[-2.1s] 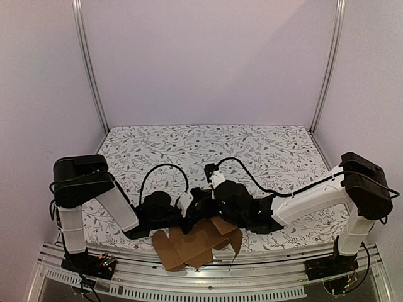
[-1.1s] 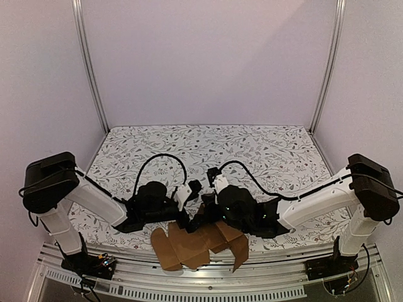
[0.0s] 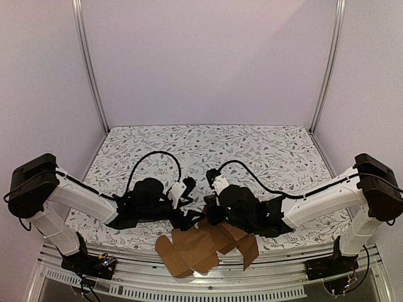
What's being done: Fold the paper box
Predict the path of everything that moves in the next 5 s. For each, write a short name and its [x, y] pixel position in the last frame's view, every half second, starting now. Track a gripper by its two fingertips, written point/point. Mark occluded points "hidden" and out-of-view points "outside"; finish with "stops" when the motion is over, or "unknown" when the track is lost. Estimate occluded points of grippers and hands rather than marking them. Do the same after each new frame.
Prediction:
brown cardboard box: [205, 242] [205, 242] [199, 240] [198, 239] [194, 240] [201, 241] [206, 236] [207, 229] [207, 226] stops
robot's left gripper: [193, 200]/[204, 215] [199, 207]/[206, 216] [204, 211]/[207, 215] [205, 210]/[207, 214] [202, 213]/[205, 217] [206, 214]/[207, 215] [207, 212]/[207, 212] [199, 205]/[200, 206] [195, 202]/[195, 202] [194, 203]/[194, 204] [198, 205]/[199, 206]
robot's right gripper: [205, 199]/[205, 199] [205, 199]/[205, 199] [206, 199]/[206, 199] [208, 189]/[208, 189] [194, 206]/[194, 206] [200, 206]/[200, 206] [210, 197]/[210, 197] [216, 202]/[224, 198] [235, 192]/[235, 192] [235, 198]/[235, 198] [229, 200]/[229, 200]

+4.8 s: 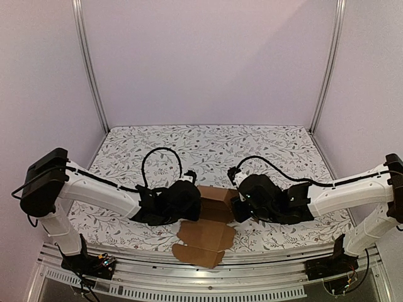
brown cardboard box: [208, 225] [213, 226] [214, 230] [213, 223] [212, 216] [210, 207] [208, 201] [208, 200] [209, 204] [209, 201] [203, 208]
robot's left gripper: [196, 205]/[197, 205] [200, 206]/[201, 206] [201, 209]/[201, 209] [194, 208]/[194, 208] [193, 205]/[194, 205] [196, 198]/[196, 198] [190, 192]/[190, 191] [192, 193]/[192, 193] [193, 196]/[193, 195] [191, 194]/[192, 194] [186, 191]/[186, 191]
robot's right gripper: [232, 200]/[232, 200] [222, 196]/[222, 196] [220, 196]/[221, 196] [236, 189]/[236, 189] [246, 203]/[246, 203] [234, 198]/[234, 198] [231, 197]/[231, 197] [225, 184]/[225, 184] [219, 189]/[219, 189] [223, 196]/[226, 193] [241, 216]/[249, 201]

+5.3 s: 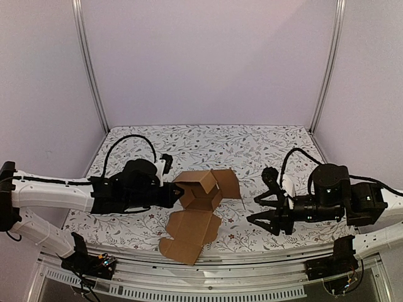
brown cardboard box: [198, 213] [192, 217] [190, 218] [187, 217] [183, 214] [181, 212] [182, 211] [186, 211] [190, 211] [194, 212] [203, 219]
robot's left gripper: [182, 191]/[182, 191] [179, 191]/[180, 191] [179, 190]/[180, 191] [177, 189]/[177, 189] [168, 190]/[169, 190] [166, 189]/[167, 189] [166, 189]/[167, 189] [167, 191]/[168, 191] [168, 192]/[172, 192] [165, 194]/[181, 194] [151, 194]/[169, 196]
robot's right gripper: [247, 219]/[254, 201] [242, 206]/[249, 193] [222, 210]/[228, 197] [204, 205]/[210, 194] [196, 196]/[207, 185] [189, 195]/[200, 186] [187, 190]/[199, 183] [193, 183]/[198, 181] [197, 182]/[198, 182] [196, 180]/[196, 179] [202, 189]/[202, 188]

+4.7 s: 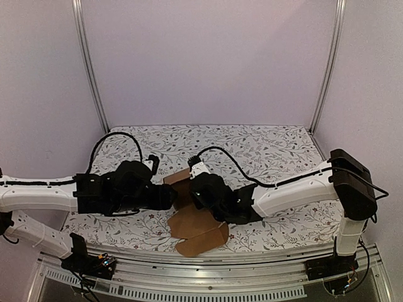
brown cardboard box: [195, 212] [202, 223] [201, 228] [200, 228] [199, 227] [198, 228] [196, 227] stops
robot's left gripper: [160, 194]/[177, 195] [153, 192]/[170, 196] [163, 194]/[175, 198] [172, 196]/[182, 199] [172, 197]/[182, 200] [172, 196]/[181, 199] [172, 196]/[181, 199] [171, 196]/[181, 198] [172, 196]/[181, 199] [171, 196]/[180, 199] [166, 196]/[176, 198]
robot's right gripper: [200, 181]/[200, 180] [195, 192]/[196, 191] [191, 201]/[191, 200] [187, 205]/[191, 200] [184, 201]/[186, 198] [182, 202]/[188, 196] [185, 201]/[185, 201] [183, 202]/[188, 197] [185, 197]/[186, 197] [182, 203]/[192, 193] [197, 204]/[210, 189]

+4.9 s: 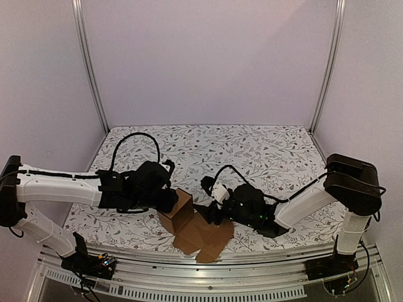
brown cardboard box: [195, 226] [190, 225] [188, 224] [184, 221] [179, 218] [177, 216] stops
robot's left gripper: [167, 195]/[177, 198] [162, 196]/[171, 198] [161, 196]/[170, 197] [158, 195]/[167, 195] [152, 193]/[161, 193] [151, 193]/[159, 192] [151, 193]/[159, 192] [151, 193]/[159, 192] [151, 193]/[159, 192] [151, 193]/[159, 193] [144, 195]/[155, 194]
robot's right gripper: [194, 205]/[206, 190] [215, 211]/[230, 200] [221, 226]/[237, 224] [212, 225]/[225, 229] [206, 219]/[214, 225] [208, 215]/[212, 221] [209, 212]/[213, 218] [209, 211]/[213, 217] [206, 210]/[210, 216] [204, 212]/[205, 215] [206, 209]/[207, 210]

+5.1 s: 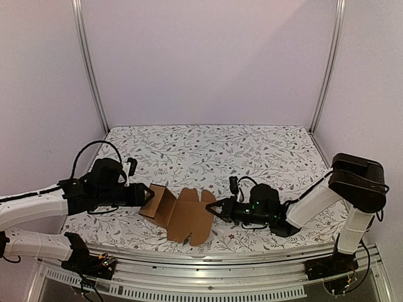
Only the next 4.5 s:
brown cardboard box: [178, 215] [189, 193] [225, 203] [229, 206] [224, 205] [224, 208] stops
robot's left gripper: [142, 195]/[154, 194] [129, 181]/[144, 181] [134, 181]/[148, 181] [147, 187]/[160, 187] [154, 193]/[168, 195] [161, 199]/[175, 202] [169, 202]/[183, 205] [180, 200]/[191, 207] [191, 192]/[200, 201] [197, 197]/[203, 204]
robot's right gripper: [207, 207]/[207, 208] [211, 180]/[212, 180] [236, 176]/[236, 175] [229, 179]/[229, 179] [211, 188]/[211, 185] [215, 188]/[215, 170] [243, 172]/[253, 149] [263, 204]/[281, 192] [247, 209]/[266, 208] [237, 207]/[255, 209]

